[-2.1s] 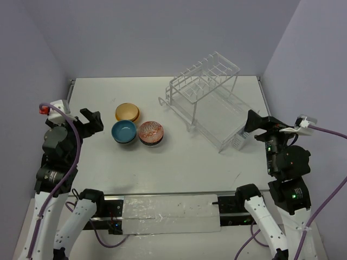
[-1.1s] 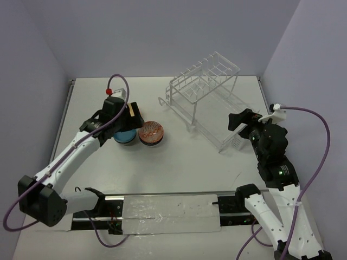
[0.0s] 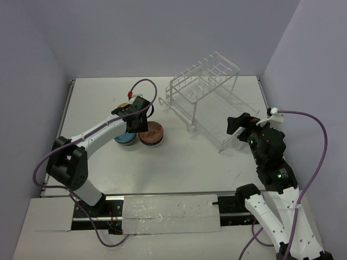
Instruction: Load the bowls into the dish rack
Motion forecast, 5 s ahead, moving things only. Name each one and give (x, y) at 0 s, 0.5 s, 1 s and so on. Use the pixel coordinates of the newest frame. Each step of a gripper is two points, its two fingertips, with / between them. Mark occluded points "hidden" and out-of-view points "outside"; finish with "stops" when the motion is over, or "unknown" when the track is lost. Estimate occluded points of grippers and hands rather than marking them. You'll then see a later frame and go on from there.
orange patterned bowl with blue zigzag exterior: (151, 132) (151, 132) (153, 131) (154, 129) (150, 125) (145, 120) (144, 119) (144, 120) (155, 108) (179, 84) (184, 78)
robot's left gripper: (136, 130)/(143, 129) (138, 132)/(143, 131) (142, 130)/(142, 130) (143, 125)/(143, 125) (138, 126)/(138, 126) (132, 118)/(132, 118) (132, 118)/(132, 118) (131, 117)/(131, 117) (122, 117)/(140, 114) (102, 112)/(120, 105) (100, 123)/(117, 115)
robot's right gripper: (229, 118)/(247, 123) (229, 119)/(247, 124) (229, 119)/(247, 124) (218, 121)/(235, 125) (190, 125)/(208, 124) (161, 118)/(177, 117) (152, 118)/(164, 117) (156, 119)/(159, 118) (166, 114)/(166, 114) (193, 81)/(193, 81) (208, 63)/(208, 63)

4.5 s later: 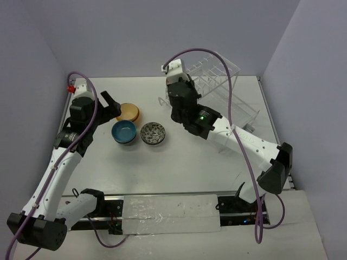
orange patterned bowl with blue zigzag exterior: (179, 84) (184, 78) (190, 72) (189, 76) (188, 79) (188, 81) stops
robot's left gripper: (102, 112)/(120, 105) (100, 123)/(117, 115) (99, 124)/(116, 116) (99, 124)/(116, 116) (99, 124)/(116, 116) (99, 124)/(116, 116) (99, 124)/(116, 116) (112, 127)/(130, 121) (134, 134)/(151, 131) (137, 133)/(150, 131) (140, 134)/(148, 133)
robot's right gripper: (193, 81)/(193, 81) (208, 63)/(208, 63) (199, 66)/(199, 66) (198, 69)/(198, 69) (196, 73)/(196, 73) (192, 77)/(194, 75) (187, 82)/(198, 74) (195, 81)/(221, 75) (192, 114)/(214, 109) (194, 119)/(214, 115) (193, 120)/(214, 116)

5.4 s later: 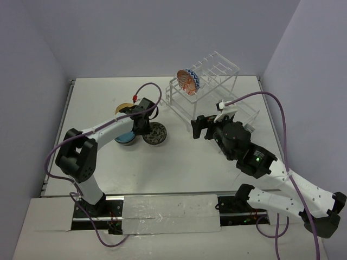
black floral bowl with pink exterior: (155, 133) (153, 128) (151, 122) (150, 118) (150, 118) (150, 119) (167, 107) (197, 79) (205, 64) (199, 65) (199, 70)
robot's left gripper: (142, 134)/(145, 133) (145, 130)/(145, 130) (141, 122)/(141, 122) (137, 118)/(137, 118) (137, 118)/(137, 118) (138, 119)/(138, 119) (129, 118)/(148, 116) (109, 117)/(126, 110) (106, 122)/(123, 115) stops
robot's right gripper: (192, 120)/(213, 116) (190, 122)/(210, 117) (177, 122)/(195, 118) (159, 117)/(176, 115) (158, 118)/(168, 117) (163, 117)/(164, 117) (177, 110)/(177, 110) (223, 72)/(223, 72) (214, 60)/(214, 60) (207, 59)/(207, 59) (206, 64)/(206, 64)

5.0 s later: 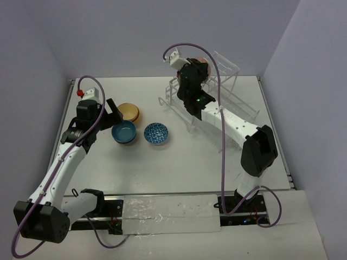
black floral bowl with pink exterior: (199, 69) (196, 73) (196, 75) (195, 76) (195, 77) (195, 77) hidden (195, 77) stops
robot's left gripper: (104, 121)/(122, 114) (105, 121)/(122, 114) (105, 121)/(122, 115) (105, 121)/(122, 115) (105, 121)/(122, 115) (105, 121)/(122, 115) (106, 121)/(123, 115) (125, 133)/(142, 128) (139, 142)/(156, 139) (141, 140)/(153, 138) (149, 133)/(150, 133)
robot's right gripper: (206, 63)/(206, 63) (202, 68)/(202, 68) (201, 70)/(202, 69) (200, 71)/(203, 68) (199, 73)/(203, 70) (196, 75)/(200, 71) (194, 77)/(203, 72) (205, 81)/(228, 77) (198, 110)/(218, 106) (200, 113)/(219, 109) (199, 114)/(218, 110)

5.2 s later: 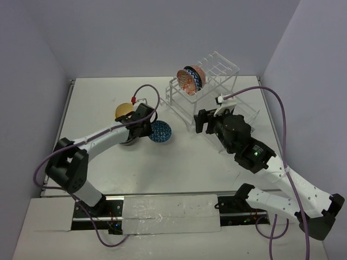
blue triangle-patterned bowl: (159, 132) (157, 124) (155, 118) (159, 120) (169, 117) (204, 80) (223, 51) (209, 56) (205, 64) (203, 68) (202, 71)
robot's left gripper: (148, 132)/(148, 132) (144, 116)/(144, 116) (143, 116)/(144, 116) (144, 116)/(145, 117) (134, 114)/(153, 115) (111, 112)/(128, 107) (106, 123)/(123, 117) stops
robot's right gripper: (195, 116)/(214, 111) (169, 121)/(185, 116) (163, 119)/(173, 117) (171, 116)/(171, 116) (182, 115)/(182, 115) (228, 76)/(228, 76) (233, 45)/(233, 45) (218, 46)/(218, 46) (213, 58)/(213, 58) (213, 60)/(213, 60) (209, 64)/(210, 64)

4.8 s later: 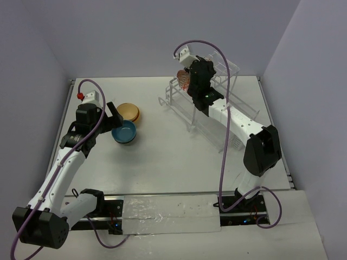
plain teal bowl: (124, 132) (124, 132) (124, 132) (124, 132) (124, 132) (124, 132) (124, 132) (124, 132) (125, 130) (137, 119) (150, 119)
robot's left gripper: (104, 123)/(122, 117) (104, 123)/(122, 117) (104, 123)/(122, 117) (104, 123)/(122, 117) (104, 123)/(122, 117) (103, 128)/(121, 121) (104, 133)/(118, 128) (110, 136)/(115, 134) (113, 134)/(113, 134) (120, 119)/(120, 119) (138, 117)/(138, 117)
robot's right gripper: (211, 62)/(212, 62) (208, 66)/(210, 64) (206, 68)/(209, 65) (204, 69)/(208, 66) (204, 69)/(213, 64) (198, 87)/(216, 81) (189, 111)/(204, 105) (189, 112)/(205, 106) (189, 112)/(205, 106) (180, 115)/(195, 107) (158, 116)/(171, 109)

